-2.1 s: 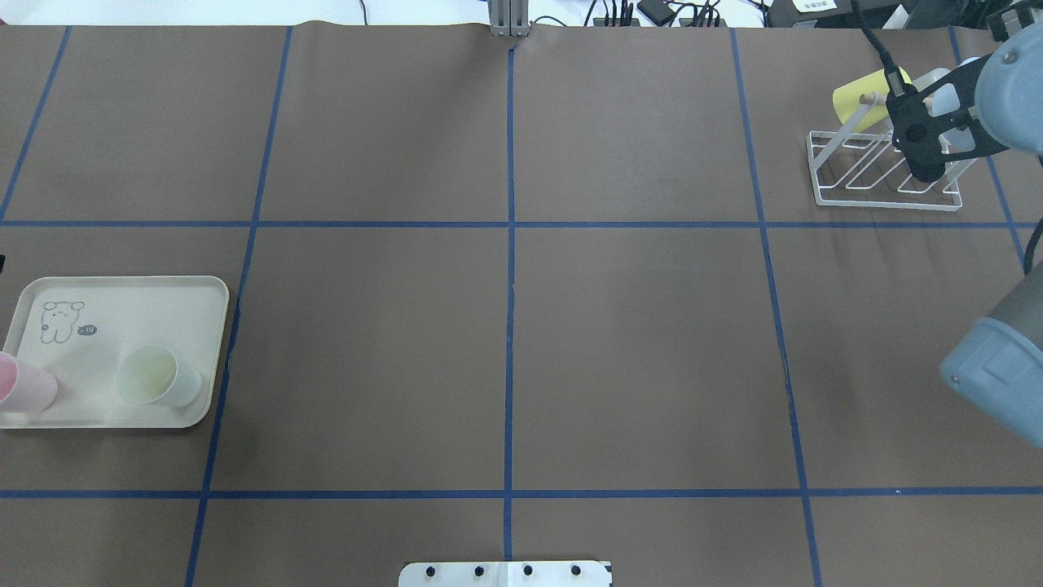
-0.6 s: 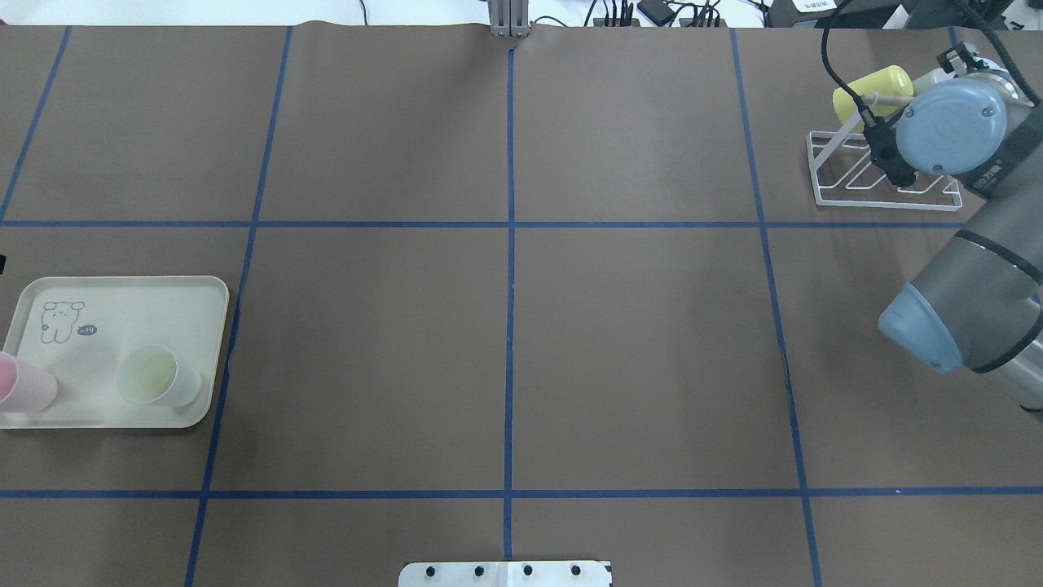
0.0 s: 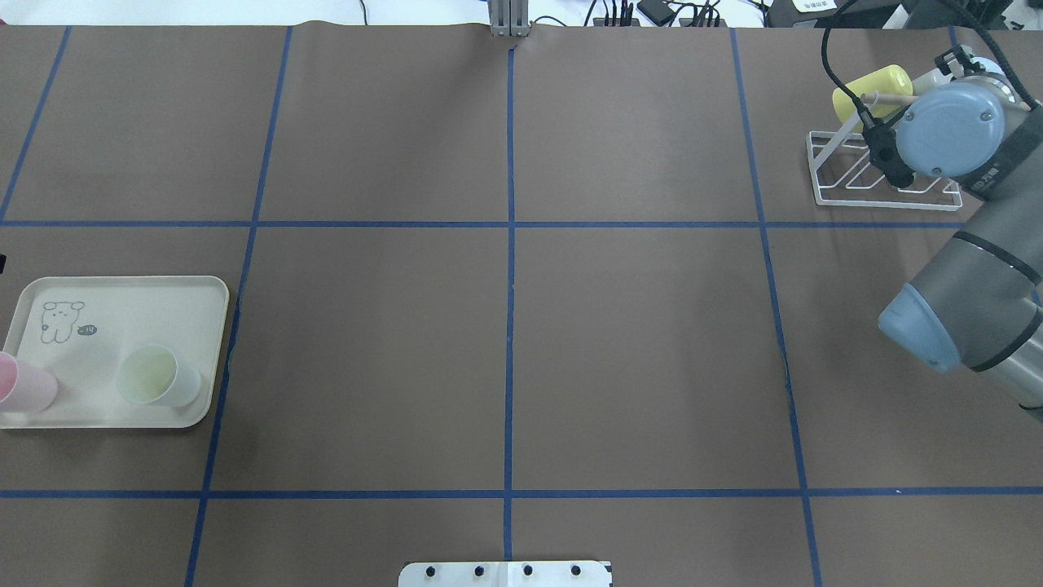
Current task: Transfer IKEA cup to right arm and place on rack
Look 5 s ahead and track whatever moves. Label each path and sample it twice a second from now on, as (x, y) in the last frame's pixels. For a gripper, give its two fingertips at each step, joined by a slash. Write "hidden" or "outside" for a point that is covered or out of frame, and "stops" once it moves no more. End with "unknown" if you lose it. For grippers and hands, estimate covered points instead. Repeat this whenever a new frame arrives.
robot's left gripper: outside/(1, 264) outside/(1, 264) outside/(1, 264) outside/(1, 264) outside/(1, 264) outside/(1, 264) outside/(2, 264) outside/(1, 264) outside outside outside
robot's right gripper: (1002, 117)/(976, 74) (1004, 116)/(979, 73) (1013, 124)/(987, 81) (1012, 131)/(985, 88) (1003, 141)/(976, 100) (989, 153)/(960, 112) (987, 156)/(949, 102) (913, 174)/(892, 110) (780, 223)/(790, 151) (619, 293)/(654, 228) (568, 325)/(610, 263)

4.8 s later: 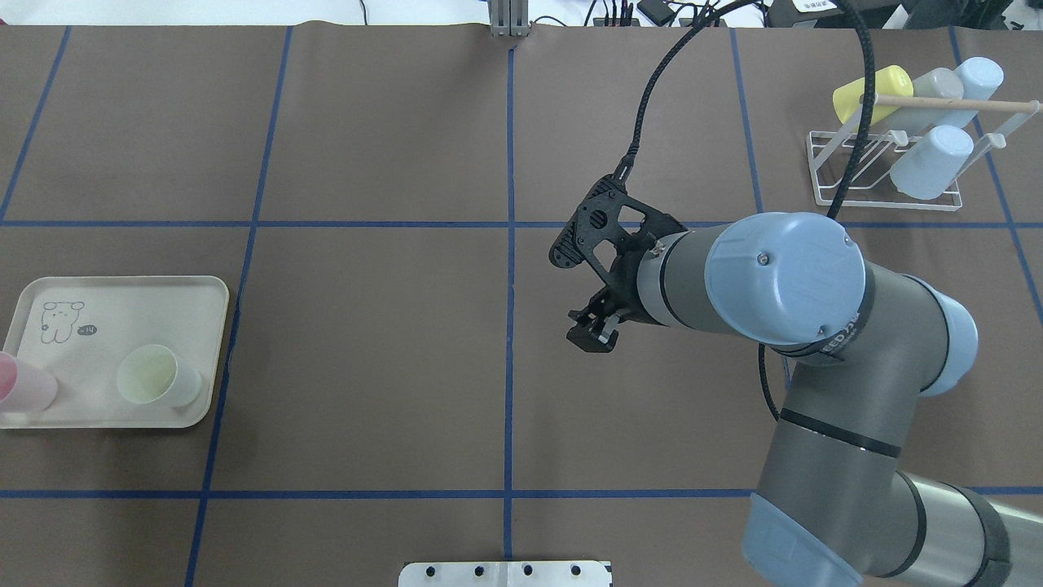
pink cup: (21, 383) (21, 383) (21, 383) (21, 383) (22, 383) (26, 378) (24, 359) (22, 338) (38, 312) (104, 284) (262, 281)
robot's left gripper: outside outside outside outside outside outside outside outside outside (31, 264)/(32, 264) (204, 263)/(204, 263)
robot's right gripper: (577, 318)/(617, 255) (567, 328)/(608, 266) (567, 329)/(609, 267) (570, 329)/(611, 268) (571, 330)/(612, 268) (570, 329)/(611, 267) (568, 329)/(609, 267) (559, 331)/(600, 268) (518, 336)/(556, 275) (476, 361)/(510, 298) (449, 386)/(482, 322)

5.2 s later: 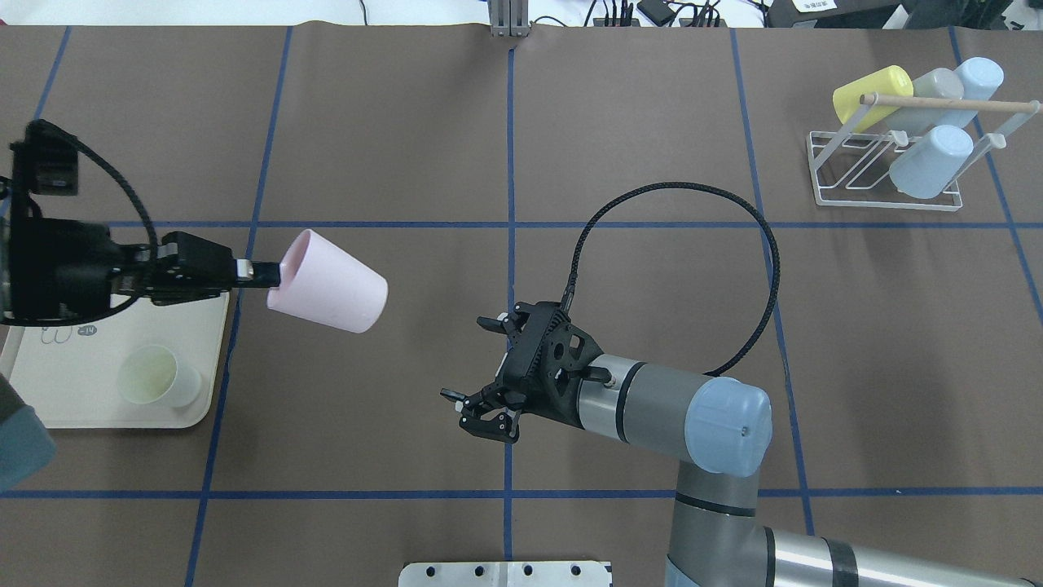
pink cup: (328, 282) (370, 304) (412, 326) (435, 347) (435, 352) (435, 354) (434, 355) (437, 355) (457, 338) (503, 298) (639, 246)
robot's left gripper: (270, 273)/(271, 272) (357, 295)/(357, 294) (385, 327)/(385, 327) (391, 342)/(392, 342) (392, 346)/(392, 346) (392, 347)/(392, 347) (392, 347)/(392, 347) (386, 349)/(398, 342) (329, 340)/(362, 324) (170, 321)/(206, 324) (46, 318)/(85, 337)
robot's right gripper: (446, 392)/(478, 326) (436, 406)/(468, 337) (431, 409)/(462, 338) (431, 407)/(462, 336) (430, 406)/(461, 336) (428, 403)/(457, 338) (429, 394)/(451, 344) (432, 393)/(454, 342) (442, 387)/(464, 337) (496, 334)/(520, 290) (605, 293)/(627, 244)

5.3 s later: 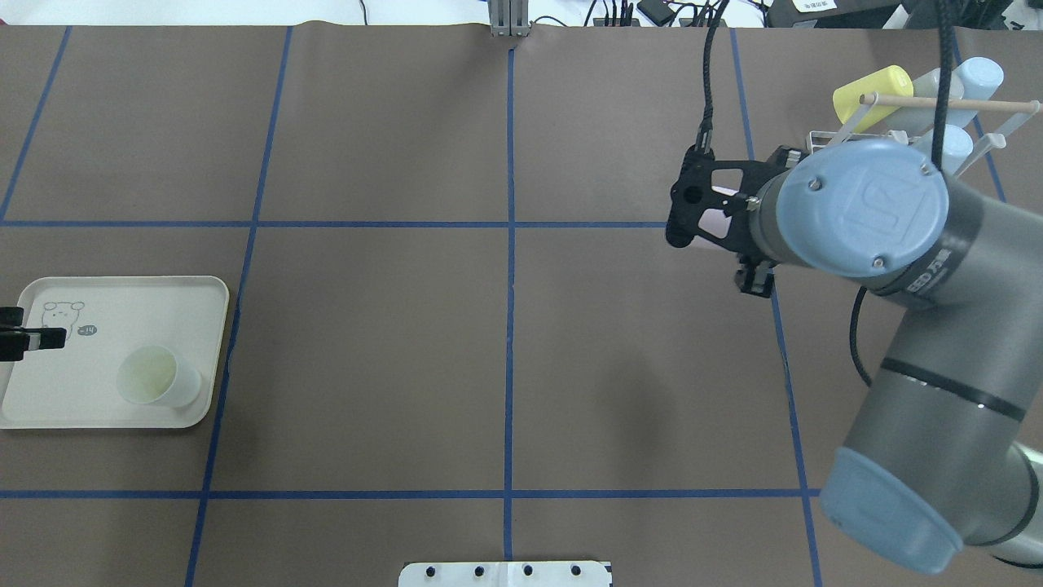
pink cup: (727, 212) (819, 182) (908, 135) (935, 112) (930, 99) (929, 100) (929, 106) (929, 111) (925, 115) (921, 117) hidden
robot's right gripper: (736, 256)/(750, 203) (886, 202)/(880, 144) (938, 168)/(910, 118) (954, 139)/(919, 96) (943, 119)/(910, 79) (954, 119)/(921, 82) (958, 121)/(925, 84) (946, 127)/(915, 91) (943, 132)/(912, 97) (939, 133)/(907, 98) (934, 139)/(891, 89)

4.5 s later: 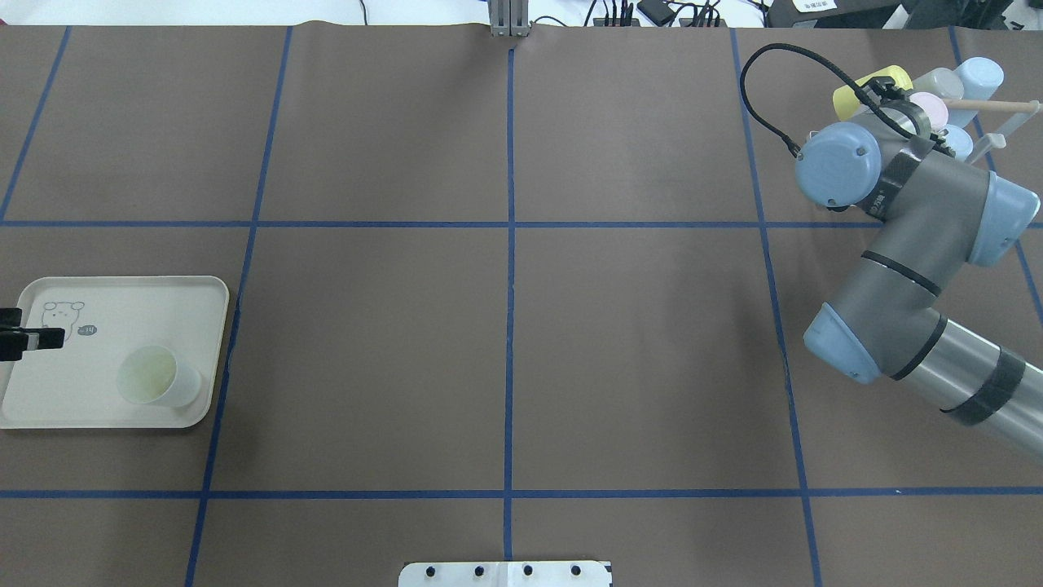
pink cup: (921, 117) hidden hidden hidden (887, 157) stops
cream white cup: (158, 377) (158, 377) (158, 377) (158, 377) (158, 377) (158, 377) (161, 376) (179, 362) (207, 340) (238, 318) (348, 321)
robot's left gripper: (24, 318)/(63, 338) (24, 318)/(63, 338) (23, 316)/(63, 336) (41, 321)/(86, 340) (69, 341)/(116, 360) (87, 357)/(134, 371) (121, 365)/(141, 370) (133, 363)/(134, 363) (128, 342)/(129, 342) (200, 316)/(201, 316) (325, 310)/(326, 309)
robot's right gripper: (939, 133)/(907, 98) (934, 139)/(892, 89) (874, 165)/(850, 103) (777, 204)/(780, 137) (675, 244)/(707, 183) (639, 270)/(675, 212) (634, 277)/(670, 220) (630, 281)/(666, 224) (601, 304)/(634, 245) (536, 344)/(560, 283) (505, 373)/(526, 309)

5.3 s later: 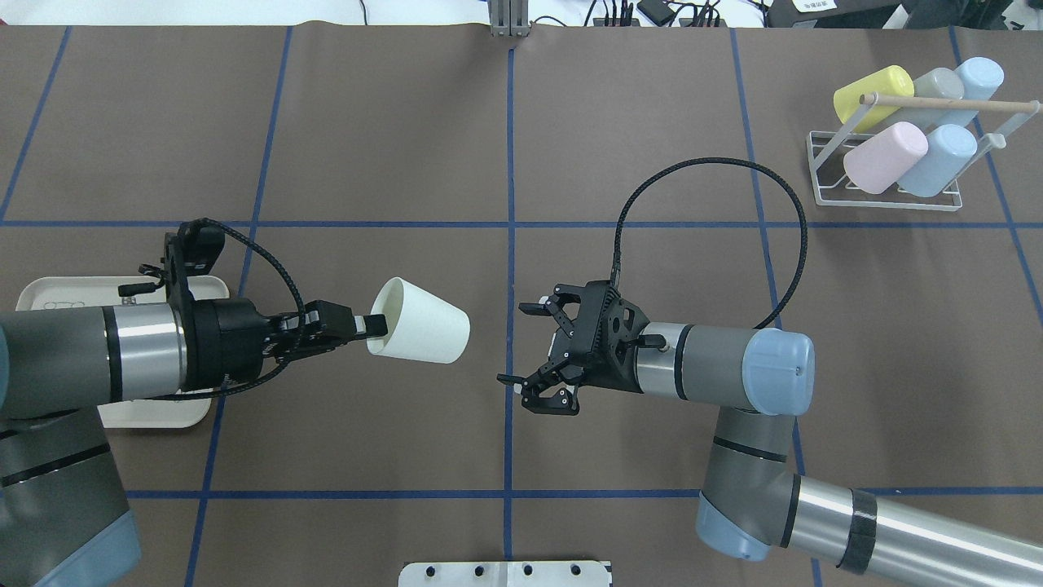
cream white cup: (419, 323) (447, 328) (459, 342) (469, 349) (476, 348) (481, 347) (484, 348) (491, 339) (518, 299) (581, 239) (706, 197)
robot's left gripper: (381, 324)/(381, 323) (410, 329)/(411, 329) (425, 349)/(426, 349) (437, 351)/(438, 351) (441, 352)/(442, 351) (447, 351)/(448, 351) (450, 351)/(451, 350) (428, 356)/(457, 342) (353, 343)/(393, 332) (215, 323)/(270, 325) (32, 274)/(99, 297)
robot's right gripper: (501, 377)/(520, 312) (488, 386)/(506, 320) (484, 391)/(503, 323) (482, 395)/(500, 326) (479, 394)/(497, 327) (479, 392)/(496, 330) (480, 389)/(495, 333) (482, 383)/(496, 332) (515, 330)/(532, 285) (588, 256)/(606, 212) (721, 230)/(734, 177)

